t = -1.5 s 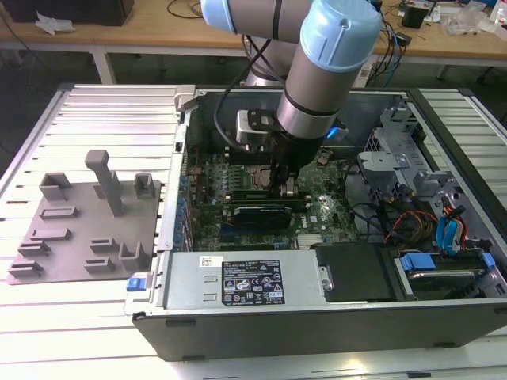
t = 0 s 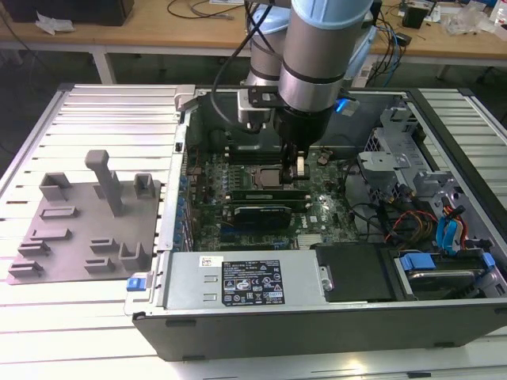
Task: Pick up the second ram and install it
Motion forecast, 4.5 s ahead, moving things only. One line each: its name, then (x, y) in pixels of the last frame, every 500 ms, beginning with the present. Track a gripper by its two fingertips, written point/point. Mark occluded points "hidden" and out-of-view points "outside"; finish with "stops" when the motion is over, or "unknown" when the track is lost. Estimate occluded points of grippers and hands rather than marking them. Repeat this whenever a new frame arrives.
black robot gripper: (292, 183)/(292, 180) (296, 186)/(297, 182) (300, 188)/(301, 185) (304, 192)/(304, 189) (297, 194)/(298, 191) (285, 194)/(285, 190) (272, 193)/(273, 190) (259, 193)/(260, 190) (268, 186)/(269, 183) (280, 180)/(280, 177)

